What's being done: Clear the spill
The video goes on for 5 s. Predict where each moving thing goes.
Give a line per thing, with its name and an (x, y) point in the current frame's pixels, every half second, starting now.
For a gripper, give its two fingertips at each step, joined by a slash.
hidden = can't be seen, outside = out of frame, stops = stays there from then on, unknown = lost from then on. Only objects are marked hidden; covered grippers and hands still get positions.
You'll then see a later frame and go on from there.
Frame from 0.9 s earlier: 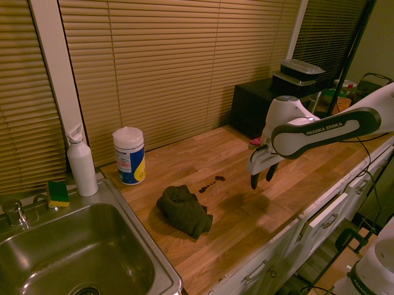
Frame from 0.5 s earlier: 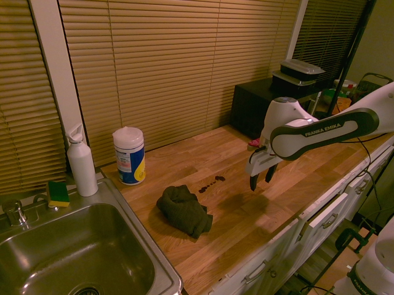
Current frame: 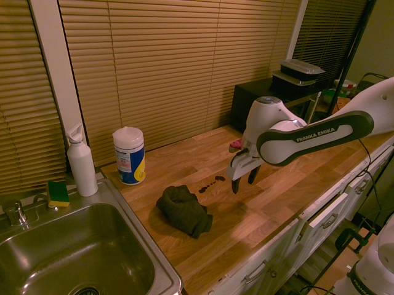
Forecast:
dark green towel: (185, 211) (185, 211) (185, 211) (185, 211) (185, 211) (187, 212) (190, 211) (198, 201) (214, 186) (227, 177) (218, 188)
gripper: (250, 182)/(236, 191) (224, 188)/(208, 198) (196, 197)/(178, 208) (183, 198)/(164, 210) (183, 197)/(164, 208) (186, 198)/(169, 207) (186, 198)/(176, 203) (194, 187)/(190, 189) (213, 173)/(210, 175) (233, 159)/(230, 161) (219, 170)/(216, 171)

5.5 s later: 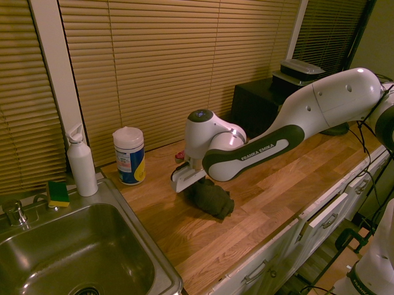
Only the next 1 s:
dark green towel: (209, 197) (199, 202) (190, 207)
gripper: (199, 190)/(195, 192) (179, 200)/(175, 203) (175, 200)/(171, 203)

